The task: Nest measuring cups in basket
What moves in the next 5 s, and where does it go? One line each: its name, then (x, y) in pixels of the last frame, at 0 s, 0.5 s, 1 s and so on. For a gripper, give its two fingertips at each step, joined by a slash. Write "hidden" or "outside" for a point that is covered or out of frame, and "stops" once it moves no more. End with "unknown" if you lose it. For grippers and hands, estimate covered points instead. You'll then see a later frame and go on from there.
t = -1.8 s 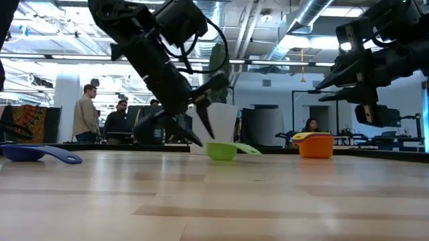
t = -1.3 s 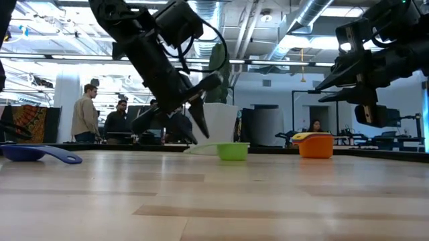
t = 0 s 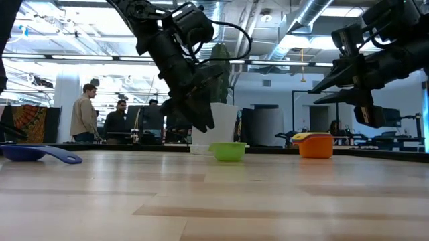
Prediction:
green measuring cup: (228, 151) (228, 151) (228, 151) (228, 151) (228, 151) (226, 151) (217, 138) (204, 76) (199, 28) (193, 10) (191, 9)
robot's left gripper: (207, 131)/(213, 127) (207, 128)/(214, 125) (216, 119)/(221, 117) (211, 128)/(218, 125) (203, 148)/(221, 142) (210, 148)/(217, 146) (214, 133)/(214, 133) (203, 71)/(203, 71) (206, 15)/(206, 15) outside outside
robot's right gripper: (310, 92)/(314, 103) (309, 93)/(313, 104) (306, 89)/(310, 100) (304, 85)/(307, 96) (306, 81)/(309, 92) (306, 81)/(309, 93) (304, 75)/(306, 87) (292, 17)/(292, 32) outside/(253, 5) outside outside

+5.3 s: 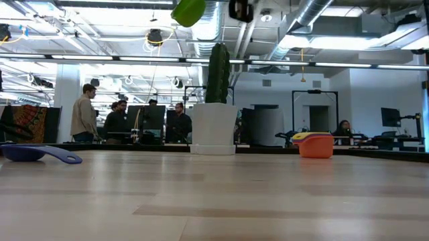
green measuring cup: (191, 9) (182, 11) (181, 7) (180, 4) hidden hidden hidden hidden hidden hidden hidden
robot's left gripper: outside outside outside outside outside outside outside outside outside outside (252, 18)/(252, 18)
robot's right gripper: outside outside outside outside (208, 7)/(208, 7) outside outside outside outside outside (306, 4)/(313, 23)

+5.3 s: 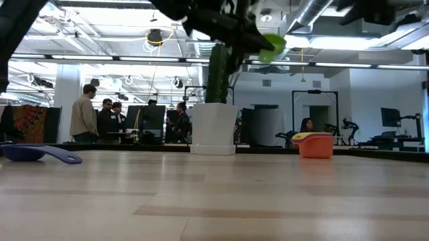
green measuring cup: (271, 48) (289, 67) (299, 90) (304, 99) (306, 91) (312, 86) (323, 89) (324, 98) (319, 111) (313, 125) (311, 131)
robot's left gripper: (274, 48)/(274, 48) (291, 70)/(291, 70) (300, 99)/(300, 99) (304, 103)/(304, 103) (307, 82)/(307, 82) (307, 80)/(307, 80) (306, 83)/(306, 74) (298, 82)/(300, 73) (261, 68)/(262, 65) (223, 84)/(225, 84) (224, 61)/(226, 60)
robot's right gripper: (339, 12)/(342, 25) (330, 39)/(336, 45) (315, 62)/(322, 66) (307, 72)/(317, 75) (311, 80)/(322, 83) (312, 87)/(316, 88) (321, 90)/(321, 90) (335, 97)/(335, 97) (329, 118)/(330, 118) (323, 131)/(323, 131) (321, 133)/(325, 133)

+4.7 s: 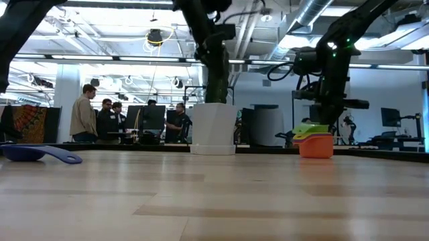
robot's left gripper: (223, 78)/(224, 77) (224, 59)/(225, 58) (220, 57)/(222, 56) (222, 52)/(223, 50) (219, 55)/(220, 53) (219, 55)/(220, 53) (211, 36)/(213, 32) (198, 34)/(202, 30) (151, 37)/(158, 31) outside/(1, 55) outside
robot's right gripper: (323, 133)/(324, 133) (320, 132)/(327, 134) (315, 119)/(328, 122) (281, 109)/(289, 114) (280, 135)/(286, 137) (288, 123)/(293, 125) (263, 73)/(267, 79) (261, 42)/(262, 50) (262, 35)/(262, 45) (254, 37)/(255, 46) (246, 31)/(247, 40)

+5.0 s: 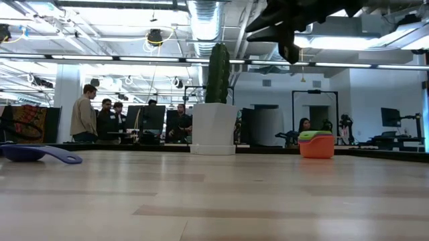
teal measuring cup: hidden hidden hidden hidden hidden hidden hidden (29, 108) (96, 73) (164, 38) (173, 35)
robot's left gripper: outside outside outside outside outside outside outside outside (159, 31)/(159, 31) (193, 31)/(193, 31) (190, 36)/(190, 36)
robot's right gripper: (246, 31)/(247, 40) (244, 34)/(247, 43) (239, 39)/(242, 48) (215, 37)/(218, 48) (216, 35)/(218, 47) (216, 35)/(218, 47) (216, 36)/(218, 47) (216, 5)/(217, 20) outside/(216, 15) outside/(191, 15) (185, 10)/(188, 27)

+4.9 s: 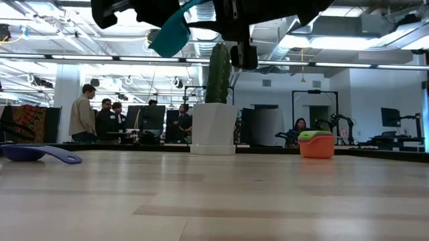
teal measuring cup: (173, 33) (175, 40) (179, 44) (197, 39) (213, 29) (225, 5) (228, 0) stops
robot's left gripper: (190, 35)/(190, 35) (191, 42)/(191, 42) (193, 42)/(192, 43) (192, 36)/(193, 32) (180, 16)/(183, 5) (205, 7)/outside outside outside (223, 1)/outside outside outside
robot's right gripper: (184, 7)/(188, 27) (186, 10)/(190, 29) (190, 26)/(190, 29) (185, 31)/(186, 31) (215, 16)/(215, 16) outside outside outside outside outside outside

